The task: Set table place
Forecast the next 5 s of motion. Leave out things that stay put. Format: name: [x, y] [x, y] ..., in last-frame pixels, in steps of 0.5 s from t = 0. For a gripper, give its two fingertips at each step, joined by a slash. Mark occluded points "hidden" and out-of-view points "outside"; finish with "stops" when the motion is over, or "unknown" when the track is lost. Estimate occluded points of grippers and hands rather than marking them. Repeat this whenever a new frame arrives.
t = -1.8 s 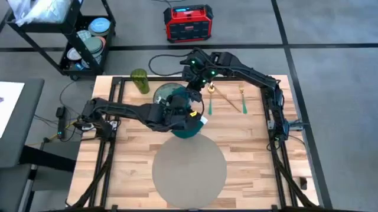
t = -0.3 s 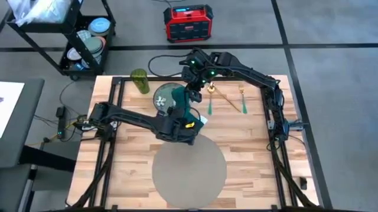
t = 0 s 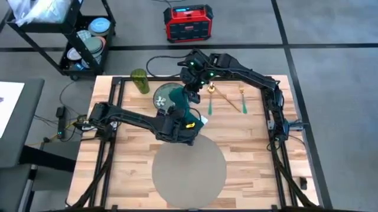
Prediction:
left gripper: [189, 120]/[182, 115] [181, 123]/[175, 115] [174, 126]/[168, 115] [178, 123]/[173, 113] [186, 118]/[179, 109] [189, 111]/[182, 104] [191, 105]/[183, 100] [190, 101]/[184, 98] [189, 103]/[186, 100] [186, 108]/[183, 106] [172, 119]/[170, 115]
right gripper: [183, 93]/[185, 94] [189, 95]/[192, 95] [195, 96]/[198, 97] [194, 96]/[196, 96] [189, 93]/[192, 94] [187, 91]/[190, 92] [187, 91]/[189, 91] [187, 91]/[189, 92] [186, 92]/[189, 92] [187, 93]/[190, 94] [191, 96]/[194, 97]

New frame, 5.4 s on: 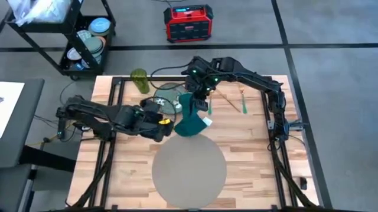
dark green cloth napkin: [190, 117] [189, 117] [189, 116] [188, 116] [187, 117] [184, 122] [183, 125] [181, 115] [184, 129] [187, 144] [190, 146]
left gripper: [175, 124]/[171, 116] [182, 120]/[177, 113] [190, 116]/[183, 110] [195, 112]/[188, 108] [189, 114]/[187, 111] [179, 118]/[177, 116] [179, 117]/[177, 114] [177, 105]/[176, 102] [175, 119]/[174, 117] [174, 130]/[173, 127] [173, 130]/[171, 125]
right gripper: [191, 100]/[193, 101] [191, 100]/[193, 100] [190, 99]/[193, 100] [190, 99]/[193, 100] [190, 99]/[193, 100] [191, 104]/[193, 104] [193, 113]/[195, 114] [195, 105]/[197, 105] [199, 120]/[201, 121] [201, 131]/[203, 132] [200, 127]/[203, 128]

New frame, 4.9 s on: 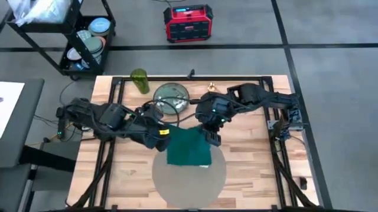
dark green cloth napkin: [189, 147] [196, 141] [195, 150] [200, 149] [199, 146] [198, 143] stops
left gripper: [172, 129]/[171, 126] [176, 134]/[172, 123] [167, 147]/[164, 135] [164, 137]/[162, 125] [170, 139]/[168, 127] [176, 140]/[174, 128] [180, 139]/[175, 129] [183, 135]/[176, 126] [185, 130]/[178, 122] [187, 126]/[181, 118] [190, 123]/[184, 115]
right gripper: [200, 128]/[203, 130] [200, 122]/[203, 124] [203, 142]/[206, 143] [196, 119]/[198, 120] [194, 117]/[196, 118] [192, 116]/[194, 117] [195, 100]/[202, 102] [200, 89]/[208, 92] [202, 86]/[210, 88] stops

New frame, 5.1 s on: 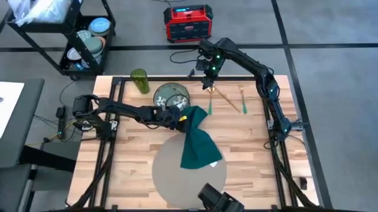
dark green cloth napkin: [198, 140] [198, 140] [198, 140] [198, 140] [198, 140] [198, 140] [198, 140] [196, 142] [194, 146] [191, 150] [188, 154]
left gripper: [190, 122]/[184, 114] [189, 122]/[184, 115] [190, 118]/[185, 111] [189, 120]/[186, 112] [188, 121]/[187, 113] [188, 121]/[188, 115] [191, 122]/[191, 119] [188, 126]/[187, 124] [183, 132]/[183, 130] [179, 138]/[178, 136] [174, 144]/[174, 142]
right gripper: [201, 87]/[210, 89] [201, 87]/[210, 89] [201, 86]/[210, 88] [201, 86]/[209, 89] [200, 87]/[208, 89] [200, 87]/[208, 90] [200, 87]/[208, 90] [200, 89]/[208, 91] [204, 92]/[212, 94] [208, 95]/[217, 98] [213, 98]/[221, 102]

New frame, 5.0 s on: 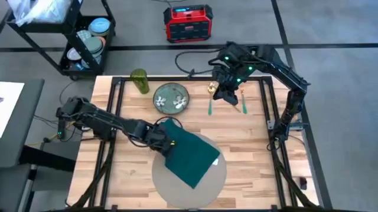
dark green cloth napkin: [188, 154] [187, 155] [187, 157] [185, 159] [185, 159] [187, 161] [188, 163] [188, 163] [189, 163] stops
left gripper: [174, 144]/[174, 142] [174, 158]/[175, 155] [174, 155]/[174, 153] [168, 163]/[169, 160] [171, 162]/[172, 159] [174, 168]/[175, 165] [176, 169]/[177, 166] [178, 173]/[180, 170] [179, 174]/[181, 171] [181, 176]/[183, 174] [183, 180]/[185, 178]
right gripper: [213, 98]/[221, 102] [220, 98]/[229, 102] [220, 105]/[229, 108] [221, 112]/[230, 116] [221, 114]/[230, 117] [221, 116]/[230, 120] [221, 120]/[230, 123] [221, 122]/[229, 125] [223, 130]/[229, 134] [223, 136]/[228, 142] [220, 142]/[225, 148]

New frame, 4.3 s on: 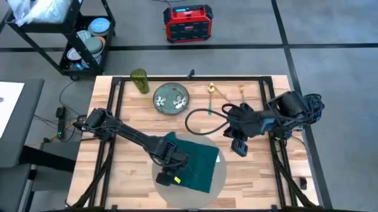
left gripper: [180, 175]/[182, 172] [182, 179]/[184, 176] [184, 182]/[187, 180] [186, 185]/[189, 184] [186, 185]/[190, 183] [187, 185]/[191, 183] [190, 162]/[193, 157] [190, 153]/[193, 146] [189, 158]/[191, 152] [191, 153]/[192, 150] [194, 148]/[194, 145]
right gripper: [224, 134]/[229, 140] [221, 140]/[226, 146] [219, 145]/[223, 152] [217, 149]/[220, 157] [216, 152]/[220, 160] [216, 154]/[220, 162] [225, 151]/[230, 159] [225, 151]/[229, 159] [213, 152]/[217, 160] [216, 157]/[218, 161] [216, 160]/[218, 162]

